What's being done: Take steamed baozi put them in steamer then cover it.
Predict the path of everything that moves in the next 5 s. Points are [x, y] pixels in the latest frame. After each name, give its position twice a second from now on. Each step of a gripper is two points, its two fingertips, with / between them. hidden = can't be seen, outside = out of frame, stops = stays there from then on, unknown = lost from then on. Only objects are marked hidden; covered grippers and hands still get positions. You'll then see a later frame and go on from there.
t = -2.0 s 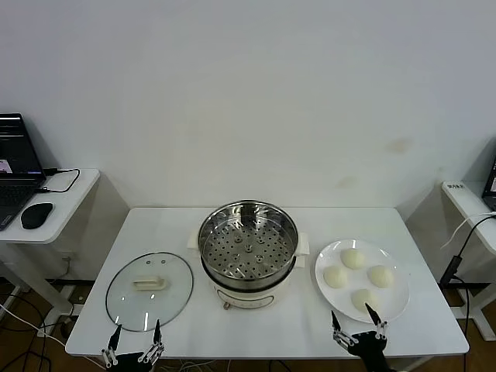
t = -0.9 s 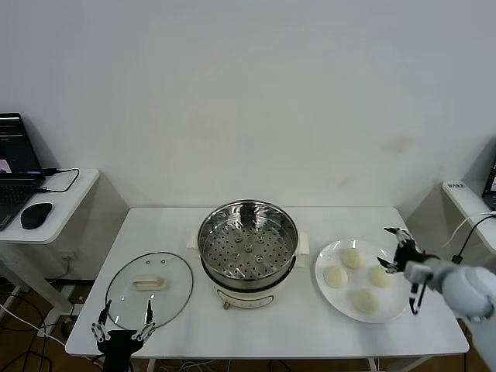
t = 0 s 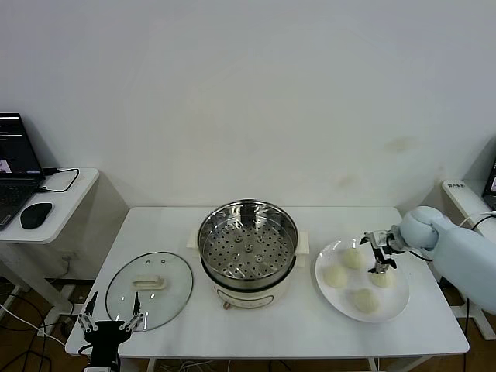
white baozi: [353, 258] [353, 258] [353, 257] [353, 255] [357, 253] [350, 221] [315, 195] [261, 202] [252, 216] [252, 220] [252, 221]
robot's left gripper: [97, 294]/[136, 294] [94, 293]/[134, 293] [92, 294]/[132, 294] [94, 294]/[134, 294] [95, 292]/[135, 292] [100, 286]/[139, 287] [95, 285]/[134, 286] [83, 285]/[124, 285] stops
robot's right gripper: [359, 244]/[365, 270] [356, 247]/[363, 270] [353, 248]/[359, 269] [353, 248]/[357, 264] [359, 243]/[362, 259] [353, 207]/[356, 224] [296, 184]/[301, 202] [247, 199]/[259, 213] [246, 214]/[261, 223] [244, 213]/[262, 224] [242, 201]/[263, 220]

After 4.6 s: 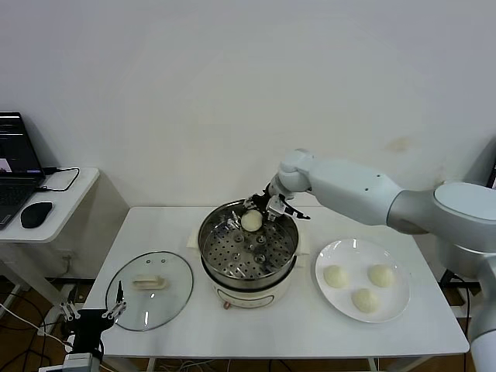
white baozi: [336, 277] [336, 277] [336, 277] [336, 277] [336, 277] [336, 277] [336, 277] [337, 277] [337, 263] [336, 228] [283, 219]
robot's right gripper: [243, 212]/[263, 224] [247, 197]/[268, 218] [303, 200]/[318, 227] [344, 237]/[354, 266] [349, 256]/[356, 285] [339, 262]/[345, 289] [337, 269]/[341, 289] [340, 271]/[344, 288] [348, 256]/[351, 274] [331, 212]/[333, 231] [276, 205]/[278, 225]

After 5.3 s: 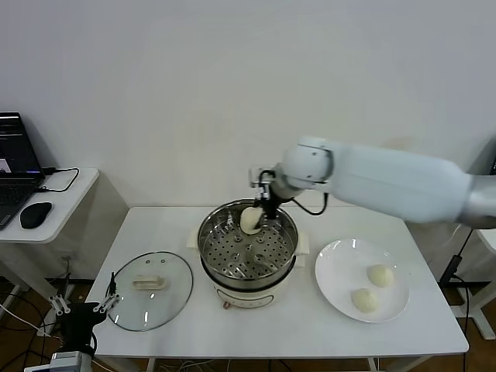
white baozi: [251, 218] [227, 234] [222, 240] stops
white baozi: [365, 300] [365, 300] [365, 300] [365, 300] [365, 300] [365, 300] [365, 300] [365, 300] [364, 299] [360, 268] [332, 227]
robot's left gripper: [69, 274]/[112, 274] [66, 275]/[109, 274] [67, 274]/[110, 273] [74, 272]/[116, 272] [76, 277]/[118, 277] [75, 281]/[117, 281] [70, 284]/[112, 283] [69, 285]/[112, 284] [68, 283]/[111, 283] [71, 279]/[113, 279] [70, 278]/[113, 278]
robot's right gripper: [250, 212]/[250, 231] [230, 226]/[229, 244] [228, 223]/[227, 249] [272, 211]/[277, 239] [343, 234]/[354, 263] [367, 266]/[379, 296] [365, 283]/[376, 313] [365, 291]/[373, 314] [366, 292]/[371, 309] [363, 261]/[367, 279] [334, 205]/[338, 223]

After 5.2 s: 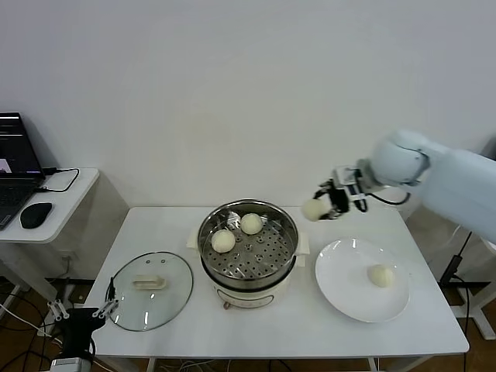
white baozi: [314, 210] [258, 229] [245, 252] [246, 263] stops
white baozi: [381, 276] [381, 276] [381, 276] [381, 276] [381, 276] [381, 276] [381, 276] [381, 276] [381, 276] [381, 276] [378, 259]
robot's left gripper: [68, 279]/[111, 278] [58, 277]/[102, 275] [56, 279]/[100, 277] [56, 280]/[101, 277] [57, 276]/[101, 274] [63, 275]/[106, 274] [64, 279]/[107, 278] [60, 281]/[104, 280] [61, 282]/[105, 281] [60, 282]/[103, 281] [61, 277]/[105, 276]
robot's right gripper: [306, 201]/[311, 220] [252, 224]/[262, 240] [239, 248]/[255, 259] [237, 255]/[260, 267] [252, 217]/[276, 238] [323, 217]/[337, 245] [368, 244]/[380, 272] [381, 257]/[391, 284] [381, 263]/[390, 289] [378, 267]/[384, 286] [380, 255]/[386, 274]

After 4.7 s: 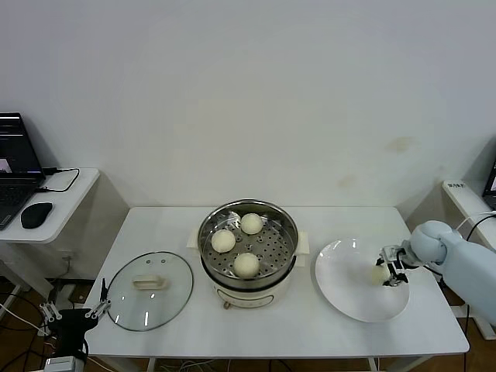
white baozi: [381, 274] [377, 249] [322, 208] [277, 219] [268, 233] [271, 243] stops
robot's left gripper: [60, 281]/[103, 280] [64, 275]/[108, 274] [66, 272]/[109, 271] [58, 273]/[102, 271] [57, 273]/[102, 271] [58, 274]/[102, 272] [59, 272]/[103, 270] [68, 273]/[111, 271] [82, 278]/[123, 279] [112, 278]/[136, 294] [138, 278]/[144, 296]
robot's right gripper: [379, 266]/[384, 284] [372, 237]/[377, 257] [317, 198]/[321, 219] [274, 209]/[276, 231] [272, 225]/[273, 246] [276, 230]/[277, 255] [274, 213]/[272, 243] [283, 192]/[267, 220] [350, 195]/[320, 209] [428, 263]/[392, 263] [450, 297]/[411, 293]

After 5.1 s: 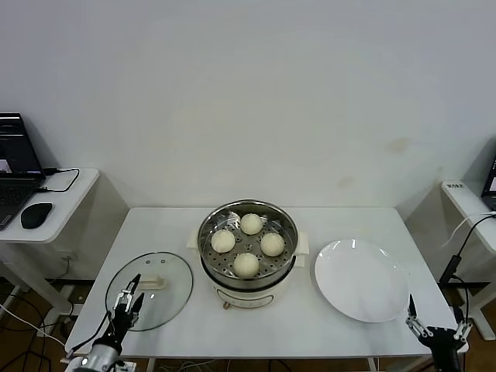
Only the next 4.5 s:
glass lid with cream handle: [150, 291] [150, 291] [150, 291] [146, 289] [139, 285] [127, 277] [134, 251] [177, 235] [210, 234] [238, 236]
robot's left gripper: [139, 275]/[143, 294] [139, 260]/[142, 279] [141, 255]/[145, 273] [142, 262]/[145, 271] [136, 265]/[137, 267] [117, 252]/[118, 253] [111, 220]/[113, 222] [163, 206]/[165, 208] [201, 201]/[202, 203] [229, 201]/[229, 203]
robot's right gripper: [451, 300]/[412, 295] [455, 313]/[415, 307] [454, 316]/[414, 310] [452, 316]/[412, 311] [442, 312]/[403, 308] [431, 306]/[393, 304] [419, 304]/[382, 304] [407, 307]/[371, 307] [402, 310]/[367, 310] [400, 312]/[366, 313]

